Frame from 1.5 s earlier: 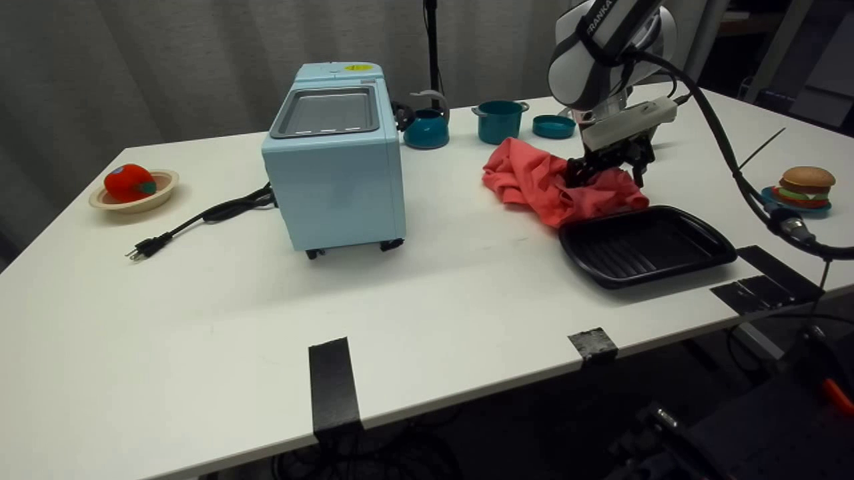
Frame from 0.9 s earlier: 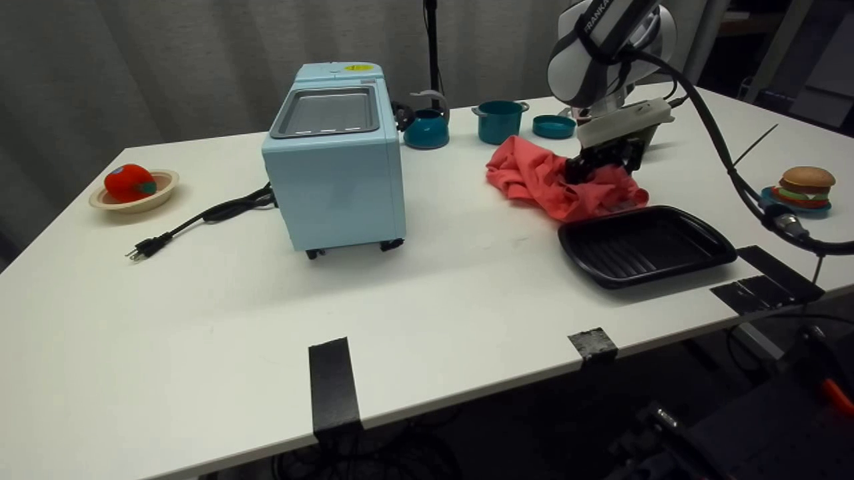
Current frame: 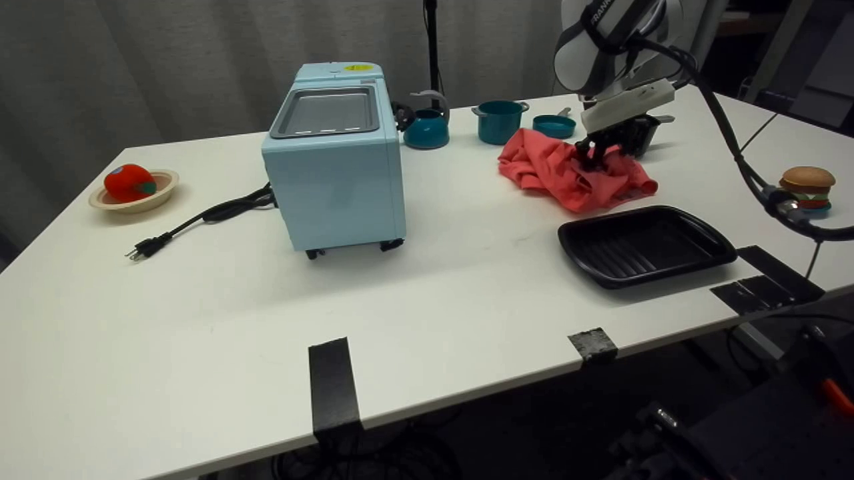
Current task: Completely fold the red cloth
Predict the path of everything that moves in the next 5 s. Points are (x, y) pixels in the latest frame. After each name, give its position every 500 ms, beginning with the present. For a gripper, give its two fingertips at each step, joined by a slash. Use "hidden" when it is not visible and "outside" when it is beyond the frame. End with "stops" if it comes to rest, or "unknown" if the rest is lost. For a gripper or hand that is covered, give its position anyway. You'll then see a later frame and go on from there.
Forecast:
red cloth: (575, 171) (584, 169) (587, 168) (585, 168) (584, 168) (581, 168) (585, 163) (590, 156) (570, 161) (550, 166) (552, 169)
gripper: (626, 172)/(612, 177) (661, 154)/(621, 168) (675, 142)/(628, 153) (674, 161)/(627, 167) (652, 175)/(618, 179) (638, 173)/(629, 174) (634, 158)/(634, 158) (633, 111)/(633, 111) (580, 104)/(580, 104) (535, 139)/(535, 139) (522, 172)/(519, 173)

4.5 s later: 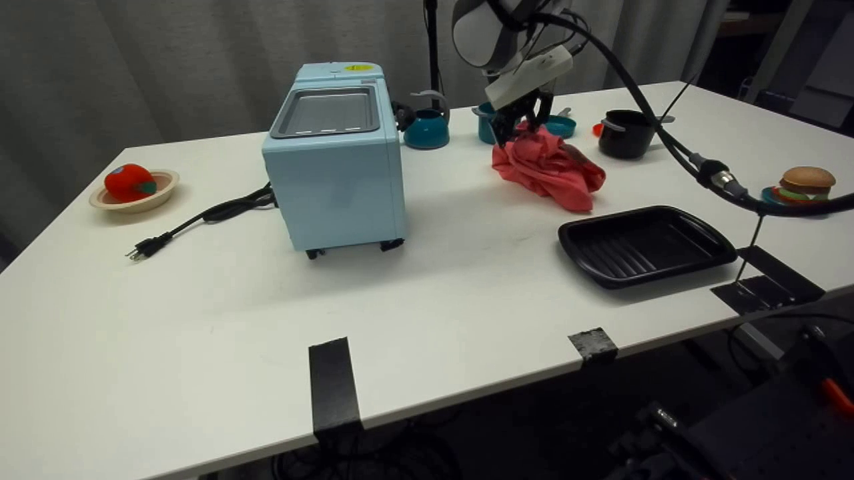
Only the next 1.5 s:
gripper: (532, 143)/(532, 143) (523, 171)/(519, 174) (548, 137)/(521, 150) (583, 66)/(542, 87)

